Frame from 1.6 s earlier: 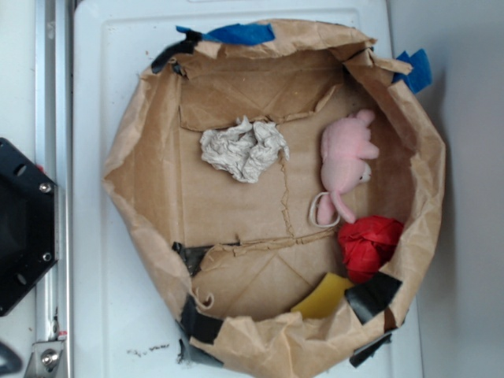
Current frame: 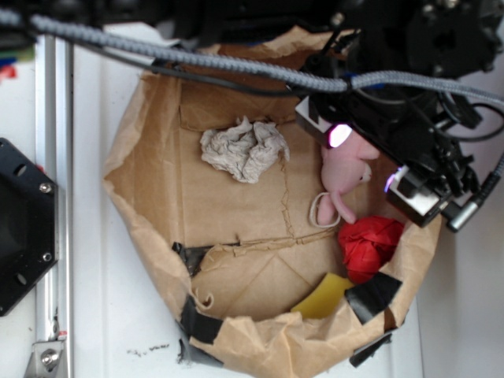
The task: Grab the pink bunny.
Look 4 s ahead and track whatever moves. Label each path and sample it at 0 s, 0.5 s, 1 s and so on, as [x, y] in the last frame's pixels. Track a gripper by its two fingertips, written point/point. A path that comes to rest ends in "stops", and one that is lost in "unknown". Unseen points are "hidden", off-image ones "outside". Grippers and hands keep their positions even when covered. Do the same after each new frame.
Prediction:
pink plush bunny: [345, 162] [345, 162] [346, 162] [347, 162] [348, 161] [350, 161] [353, 162] [347, 162] [316, 154]
crumpled white paper: [244, 149] [244, 149] [240, 152] [231, 161] stops
black robot gripper: [337, 138]/[391, 183] [322, 141]/[372, 180] [307, 145]/[352, 179] [292, 151]/[332, 181] [297, 154]/[337, 182] [308, 157]/[349, 184] [321, 164]/[357, 188] [323, 165]/[348, 187] [290, 144]/[306, 173]

